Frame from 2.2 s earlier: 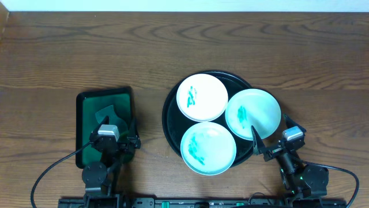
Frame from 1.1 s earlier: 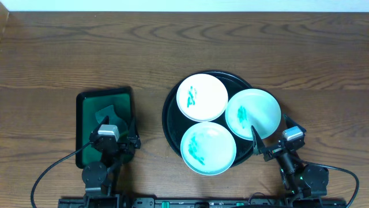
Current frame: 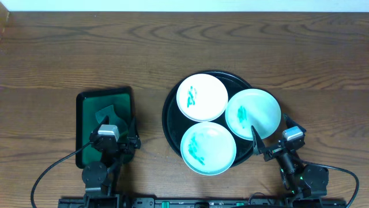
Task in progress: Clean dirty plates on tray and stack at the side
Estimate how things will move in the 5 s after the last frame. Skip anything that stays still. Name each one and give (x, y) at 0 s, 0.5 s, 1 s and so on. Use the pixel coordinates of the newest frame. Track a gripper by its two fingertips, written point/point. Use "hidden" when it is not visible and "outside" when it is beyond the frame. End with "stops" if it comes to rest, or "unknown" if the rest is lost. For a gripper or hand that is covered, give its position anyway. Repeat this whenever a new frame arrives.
robot's left gripper: (109, 118)/(133, 119) (109, 118)/(133, 119) (109, 118)/(133, 119) (109, 118)/(133, 119) (109, 118)/(133, 119) (111, 120)/(135, 119) (119, 137)/(140, 132) (116, 132)/(138, 125) (114, 136)/(137, 127) (114, 140)/(138, 131) (115, 141)/(138, 132)

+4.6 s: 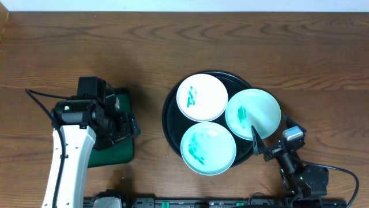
robot's left gripper: (114, 141)/(138, 131) (115, 141)/(138, 131) (115, 138)/(138, 128) (115, 136)/(138, 126) (115, 135)/(138, 126) stops
robot's right gripper: (252, 126)/(282, 115) (252, 126)/(281, 115) (240, 136)/(260, 124) (234, 128)/(253, 128) (219, 110)/(244, 103) (213, 109)/(235, 100) (219, 112)/(244, 101) (212, 96)/(233, 88) (221, 85)/(237, 84) (214, 97)/(225, 96) (219, 96)/(219, 96)

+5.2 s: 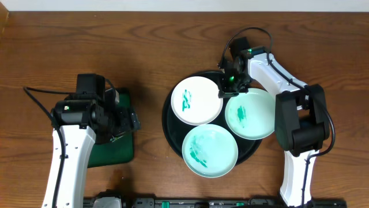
robot's left gripper: (115, 133)/(138, 123) (115, 127)/(129, 121) (101, 132)/(122, 122) (111, 129)/(125, 122) (109, 126)/(124, 118) (109, 124)/(116, 120) (112, 122)/(113, 122) (102, 128)/(122, 117) (110, 122)/(113, 120) (108, 123)/(115, 119) (101, 128)/(120, 118)

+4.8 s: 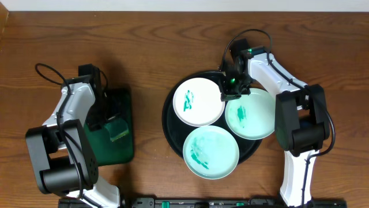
green and yellow sponge: (112, 121) (112, 121) (112, 121) (112, 121) (112, 121) (112, 121) (112, 121) (112, 121) (108, 115) (95, 94) (93, 92)
robot's left gripper: (101, 127)/(121, 118) (102, 126)/(118, 118) (108, 125)/(116, 121) (104, 124)/(117, 117) (102, 124)/(119, 116) (103, 123)/(118, 116) (105, 122)/(116, 116) (110, 122)/(111, 121) (108, 112)/(110, 111) (92, 97)/(93, 96) (87, 93)/(89, 92)

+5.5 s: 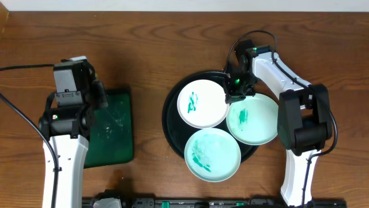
green and yellow sponge: (91, 90) (91, 90) (91, 89) (99, 93) (128, 94) (156, 95) (177, 98) (198, 101) (205, 102) (209, 103) (212, 104)
robot's left gripper: (86, 90)/(88, 90) (86, 89)/(88, 89) (86, 89)/(88, 89) (88, 91)/(90, 91) (126, 97)/(127, 97) (172, 94)/(173, 94) (200, 94)/(201, 94) (201, 99)/(203, 98) (184, 102)/(185, 101) (196, 100)/(197, 100) (210, 100)/(212, 100)

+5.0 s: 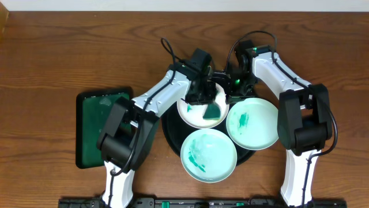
mint plate with long smear: (209, 155) (208, 156) (209, 156) (202, 153) (194, 148) (192, 149) (192, 151) (193, 153) (198, 154) (203, 155) (208, 157)
mint plate with short smear: (254, 124) (254, 124) (254, 124) (251, 127) (247, 131) (246, 132) (247, 133) (247, 133) (249, 130) (251, 126) (253, 123)
green and yellow sponge: (212, 104) (205, 96) (194, 105) (192, 103) (193, 96) (191, 89) (190, 81) (188, 73) (189, 78) (189, 83) (190, 88)
robot's left gripper: (210, 100)/(212, 100) (202, 91)/(203, 90) (188, 107)/(189, 107) (182, 105)/(184, 105) (190, 91)/(192, 91) (191, 87)/(192, 87) (190, 69)/(191, 69) (187, 66)/(188, 66) (195, 75)/(196, 75) (190, 82)/(191, 82) (191, 85)/(192, 85)

